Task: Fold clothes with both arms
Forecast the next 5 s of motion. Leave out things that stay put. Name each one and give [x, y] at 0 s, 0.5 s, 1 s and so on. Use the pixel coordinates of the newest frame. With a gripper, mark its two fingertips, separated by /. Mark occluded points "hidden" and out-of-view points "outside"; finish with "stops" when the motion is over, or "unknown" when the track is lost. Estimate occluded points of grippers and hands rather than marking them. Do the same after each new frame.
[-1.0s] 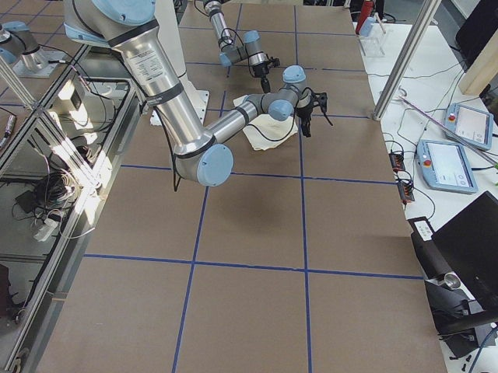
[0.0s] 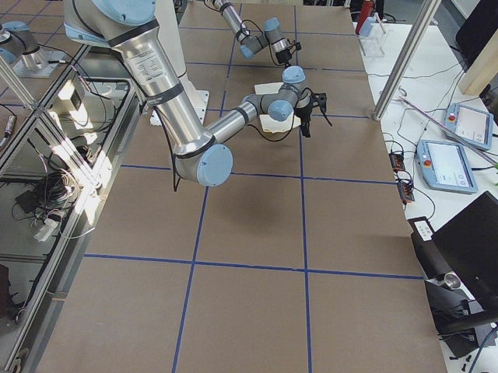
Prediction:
robot's left gripper: [295, 85]/[295, 85] [297, 78]/[297, 79] [283, 83]/[284, 82] [266, 92]/[268, 90] [264, 91]/[265, 91] [264, 88]/[265, 88] [272, 78]/[271, 78] [284, 54]/[280, 56] [291, 29]/[284, 34] [301, 1]/[294, 9] outside
robot's right gripper: [308, 121]/[308, 137] [308, 121]/[308, 136] [308, 121]/[308, 136] [308, 121]/[308, 136] [308, 121]/[308, 136] [308, 121]/[308, 136] [307, 122]/[307, 137] [308, 137]/[309, 153] [302, 185]/[307, 205] [288, 227]/[295, 252] [262, 246]/[264, 274]

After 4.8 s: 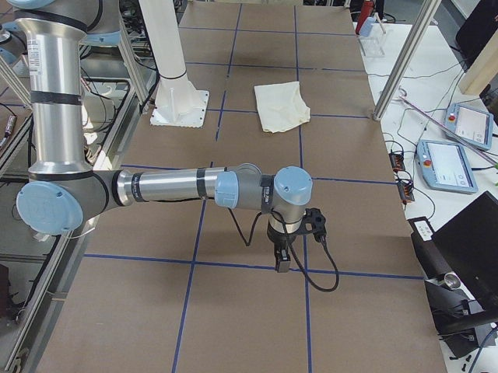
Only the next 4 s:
robot's right gripper: [275, 240]/[279, 267] [255, 246]/[256, 274] [254, 245]/[255, 274] [255, 245]/[255, 274] [255, 245]/[255, 274] [255, 244]/[256, 273] stops

